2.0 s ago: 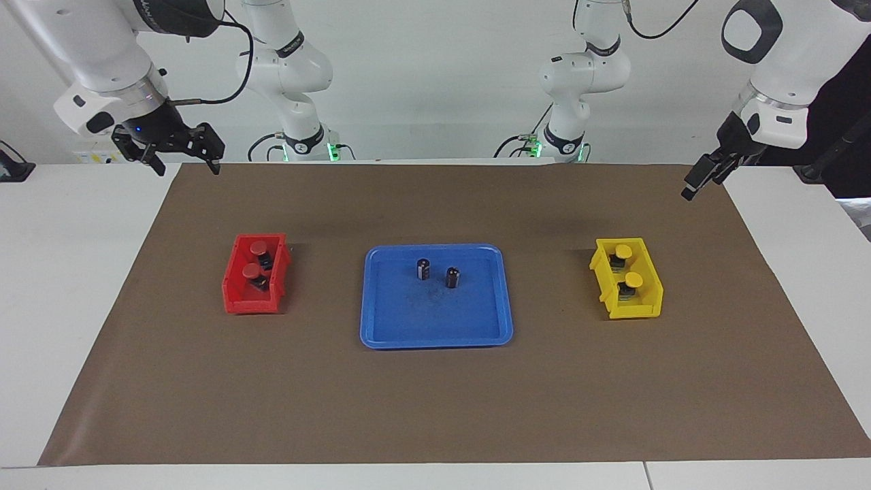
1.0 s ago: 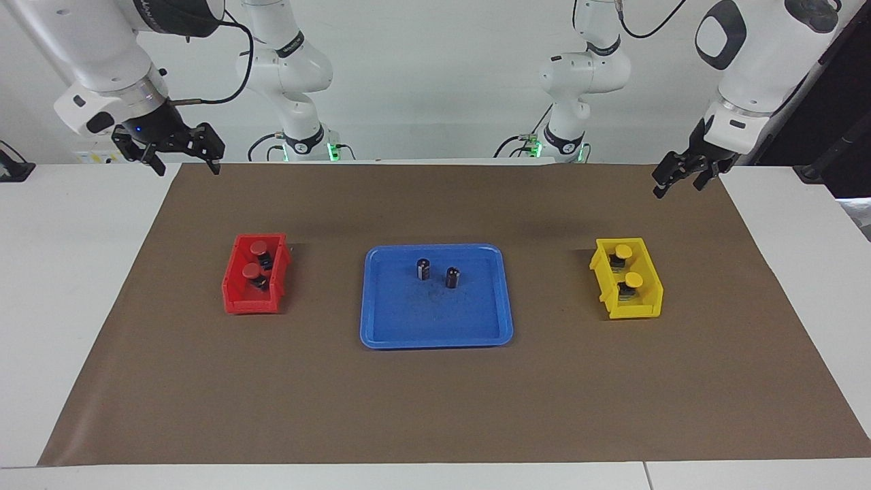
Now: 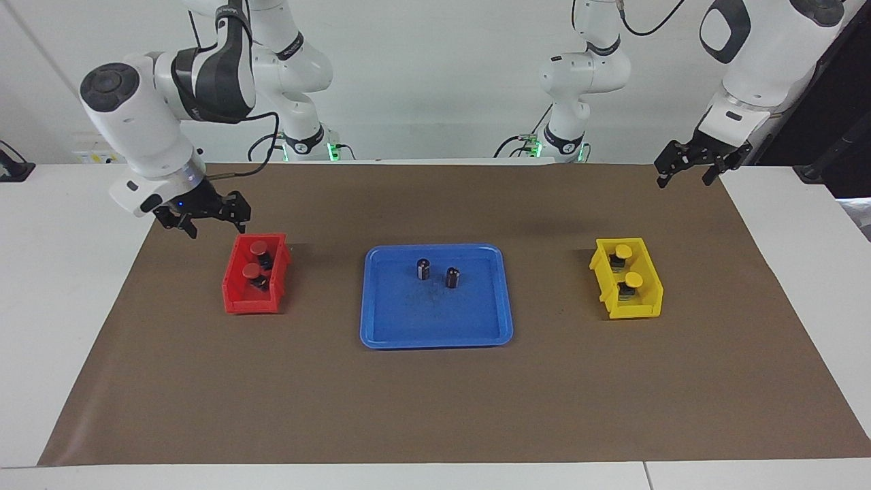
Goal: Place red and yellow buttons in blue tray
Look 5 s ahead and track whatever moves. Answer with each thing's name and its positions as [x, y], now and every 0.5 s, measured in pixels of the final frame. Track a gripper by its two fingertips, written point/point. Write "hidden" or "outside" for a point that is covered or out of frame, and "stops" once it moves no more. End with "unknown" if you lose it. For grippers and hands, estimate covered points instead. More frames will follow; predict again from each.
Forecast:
red push button: [255, 275] [255, 275] [255, 275] [255, 275] [255, 275] [255, 275] [252, 270] [286, 260] [401, 276] [426, 300] [429, 302]
robot's left gripper: [664, 184]/[706, 182] [665, 185]/[707, 182] [660, 198]/[701, 194] [648, 211]/[687, 207] [649, 213]/[687, 209] [635, 230]/[672, 224] [616, 253]/[650, 249] [618, 256]/[645, 252] [613, 253]/[637, 250] stops
robot's right gripper: [196, 236]/[241, 232] [217, 261]/[255, 257] [228, 269]/[256, 265] [234, 276]/[260, 273] [239, 276]/[263, 272] [243, 277]/[260, 274] [239, 270]/[258, 267] [277, 259]/[297, 255] [391, 275]/[409, 275] [416, 299]/[434, 299] [417, 302]/[437, 302]

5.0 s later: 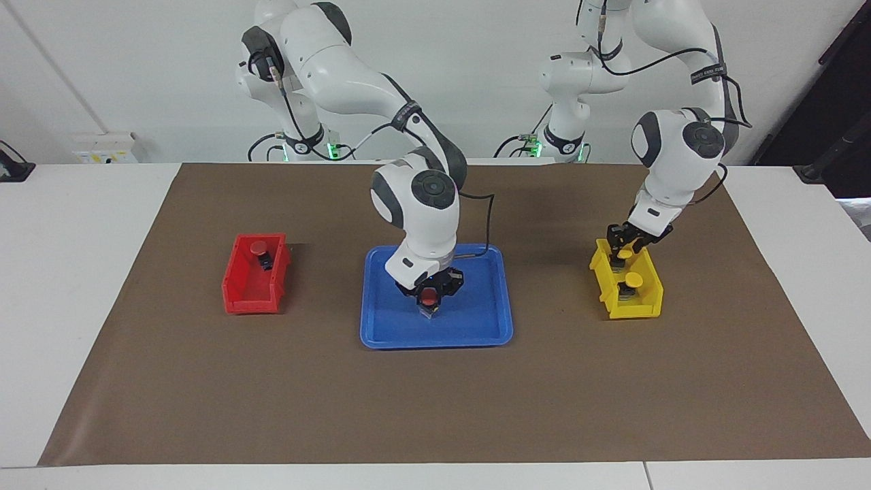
yellow push button: [619, 257] [622, 257] [627, 253] [588, 260] [508, 294] [471, 306] [458, 304] stops
robot's left gripper: [615, 254]/[635, 252] [615, 255]/[633, 253] [636, 244]/[652, 241] [588, 253]/[606, 251] [500, 291]/[518, 289] [460, 302]/[477, 300] [451, 302]/[468, 300] [452, 305]/[475, 302] [450, 306]/[482, 302] [489, 273]/[531, 263] [623, 239]/[665, 234]
robot's right gripper: [418, 302]/[436, 302] [390, 294]/[432, 295] [274, 263]/[323, 259] [193, 256]/[237, 252] [242, 260]/[279, 255] [227, 265]/[262, 262] [234, 257]/[268, 255] [240, 257]/[271, 254] stops

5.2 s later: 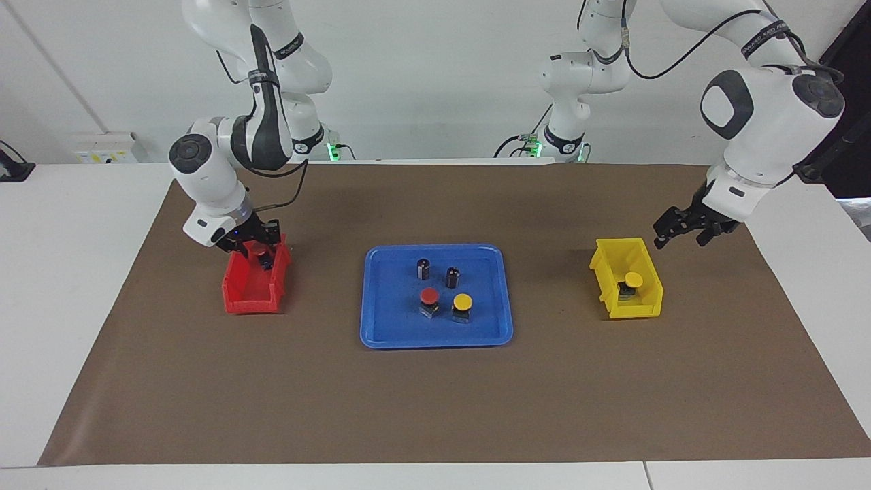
red push button: [261, 253] [260, 252] [249, 250] [321, 264] [382, 292] [387, 305] stops
yellow push button: [630, 286] [630, 286] [630, 286] [630, 286] [630, 286] [633, 283] [609, 284] [561, 291] [503, 307] [493, 317] [490, 318]
robot's left gripper: [661, 247]/[701, 245] [641, 271]/[675, 268] [625, 282]/[651, 278] [624, 285]/[650, 282] [623, 284]/[647, 281] [628, 285]/[643, 283] [637, 270]/[656, 265] [549, 289]/[566, 285] [493, 307]/[510, 302] [485, 314]/[502, 310] [482, 318]/[500, 314]
robot's right gripper: [247, 255]/[272, 250] [252, 255]/[268, 252] [237, 248]/[255, 245] [306, 256]/[325, 254] [376, 296]/[394, 297] [379, 308]/[396, 309] [375, 307]/[399, 308] [343, 288]/[386, 291] [205, 218]/[256, 221] [155, 171]/[204, 176] [152, 177]/[201, 179]

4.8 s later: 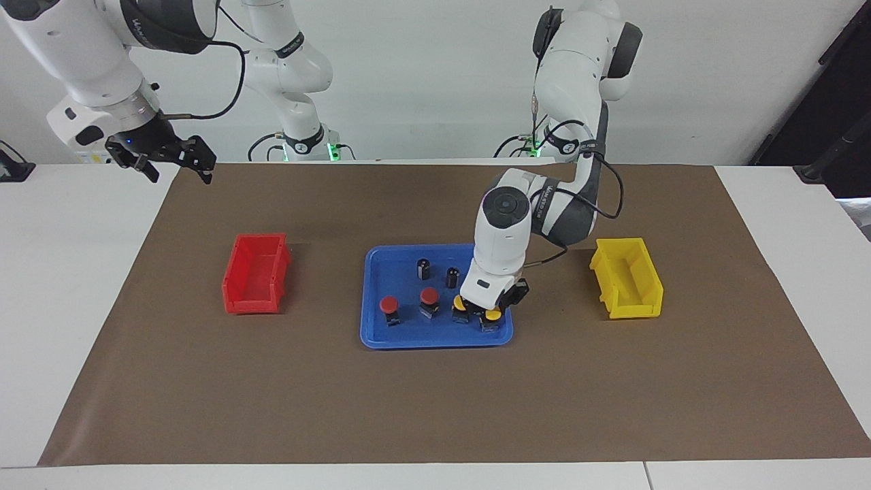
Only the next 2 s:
robot's left gripper: [483, 318]/[499, 313] [476, 319]/[510, 310] [504, 302]/[543, 290] [584, 253]/[629, 244] [677, 206]/[720, 199]

